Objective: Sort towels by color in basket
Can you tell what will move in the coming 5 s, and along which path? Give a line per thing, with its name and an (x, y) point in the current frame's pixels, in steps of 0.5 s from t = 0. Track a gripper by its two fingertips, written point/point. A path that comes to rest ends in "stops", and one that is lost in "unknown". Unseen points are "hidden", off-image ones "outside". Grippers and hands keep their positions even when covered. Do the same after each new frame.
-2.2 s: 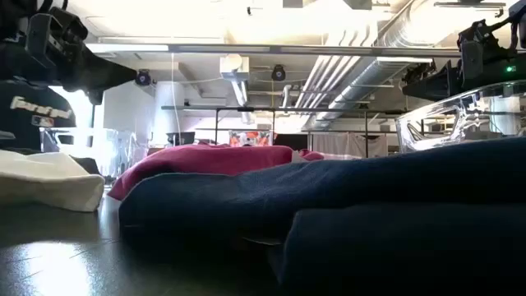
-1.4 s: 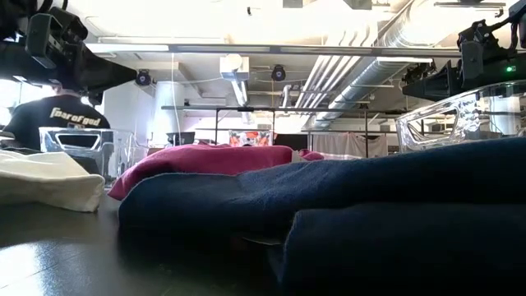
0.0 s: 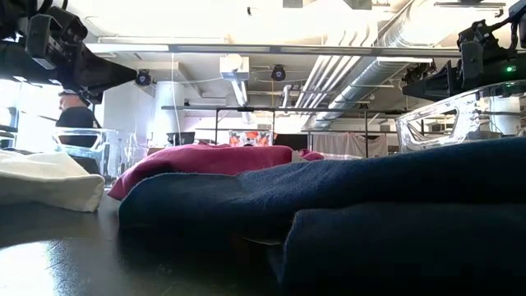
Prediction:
clear plastic basket: (470, 141) (470, 141) (470, 141) (474, 138) (481, 132) (487, 126) (494, 121) (496, 119) (496, 119) (489, 124) (477, 133)

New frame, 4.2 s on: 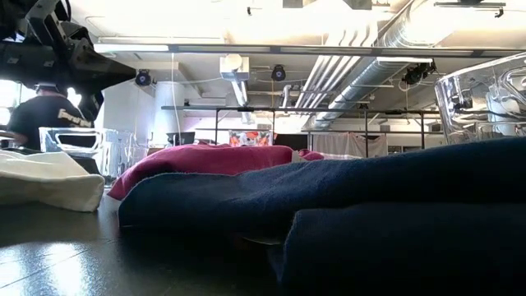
clear plastic basket: (496, 119) (484, 128) (472, 136) (464, 141) stops

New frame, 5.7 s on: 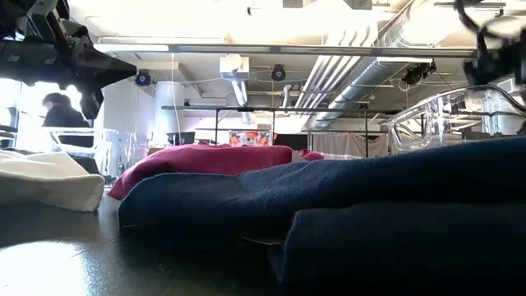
cream towel: (46, 181) (46, 181) (46, 181) (46, 181) (46, 181) (57, 167) (68, 153) (91, 139) (121, 125) (116, 155) (112, 171)
left gripper: (137, 68)/(136, 72) (139, 72)/(137, 76) (148, 67)/(145, 68) (160, 61)/(154, 58) (171, 54)/(163, 48) (129, 88)/(120, 83) (87, 122)/(78, 118) (89, 130)/(82, 126) (121, 120)/(116, 118) (116, 149)/(113, 147) (132, 154)/(128, 150)
right gripper: outside (404, 35)/(408, 49) (394, 34)/(396, 48) (382, 32)/(382, 48) (369, 30)/(367, 48) (360, 39)/(359, 57) (351, 48)/(352, 67) (340, 56)/(342, 75) (329, 62)/(332, 82) (326, 55)/(328, 77) (325, 48)/(326, 71)

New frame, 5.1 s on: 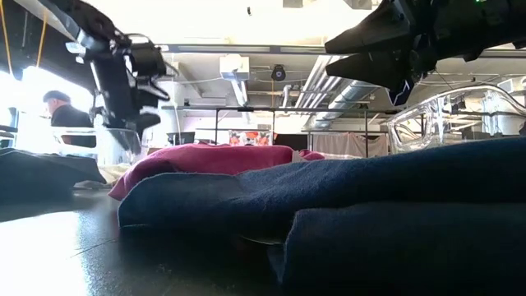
magenta towel: (212, 170) (212, 170) (212, 170) (212, 170) (212, 170) (212, 170) (212, 170) (212, 172) (186, 156) (152, 100) (123, 45)
left gripper: (137, 154)/(132, 149) (131, 150)/(128, 146) (157, 105)/(150, 107) (165, 143)/(160, 141) (158, 131)/(152, 129) (180, 102)/(174, 105) (209, 69)/(204, 77) (215, 149)/(199, 154) (200, 146)/(187, 148) (171, 83)/(162, 84) (139, 30)/(131, 30)
right gripper: (325, 47)/(325, 70) (316, 46)/(318, 67) (315, 37)/(316, 58) (316, 35)/(316, 57) (316, 36)/(316, 57) (317, 22)/(316, 44) (319, 4)/(316, 27) (335, 0)/(319, 17) (337, 0)/(320, 17) (334, 0)/(320, 19) (328, 0)/(319, 21)

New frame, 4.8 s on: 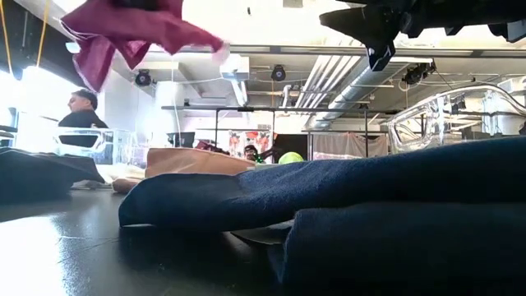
clear plastic basket: (89, 157) (89, 157) (89, 157) (90, 157) (94, 157) (96, 157) (98, 157) stops
magenta towel: (130, 35) (113, 61) (105, 114) (96, 149) (98, 152) (108, 151) (124, 147) (140, 144) (157, 124) (174, 94) (173, 73)
left gripper: (143, 16)/(135, 16) (133, 49)/(127, 49) (132, 108)/(125, 108) (128, 134)/(117, 131) (120, 156)/(114, 154) (124, 160)/(119, 158) (134, 151)/(128, 151) (144, 142)/(137, 143) (154, 104)/(147, 105) (163, 45)/(157, 46) (165, 12)/(158, 13)
right gripper: (332, 0)/(319, 19) (321, 1)/(318, 25) (321, 3)/(318, 28) (321, 4)/(318, 29) (321, 5)/(318, 31) (320, 7)/(318, 33) (320, 10)/(318, 35) (320, 12)/(317, 37) (320, 14)/(317, 38) stops

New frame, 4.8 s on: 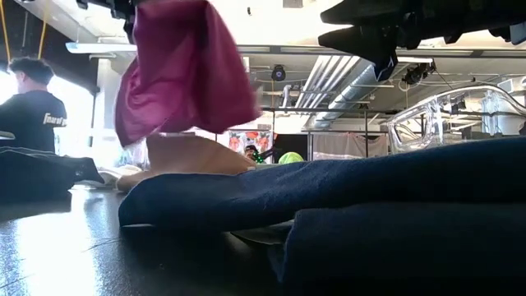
magenta towel: (184, 76) (156, 70) (127, 64) (133, 141) (128, 147) (123, 153) (122, 161) stops
pale green towel: (267, 173) (267, 173) (267, 173) (267, 173) (267, 173) (267, 173) (267, 173) (267, 173) (267, 173) (266, 171) (258, 160)
left gripper: (169, 10)/(163, 12) (158, 16)/(152, 16) (147, 23)/(141, 21) (142, 99)/(136, 100) (144, 99)/(133, 100) (143, 111)/(131, 112) (135, 151)/(127, 149) (148, 106)/(141, 107) (208, 72)/(202, 82) (223, 89)/(217, 99) (226, 88)/(221, 97)
right gripper: (321, 16)/(318, 40) (321, 20)/(318, 43) (321, 24)/(319, 45) (321, 31)/(320, 51) (321, 32)/(320, 51) (322, 32)/(320, 52) (322, 34)/(321, 55) (320, 40)/(319, 59) (304, 61)/(308, 76) (290, 105)/(296, 114) (275, 119)/(279, 126)

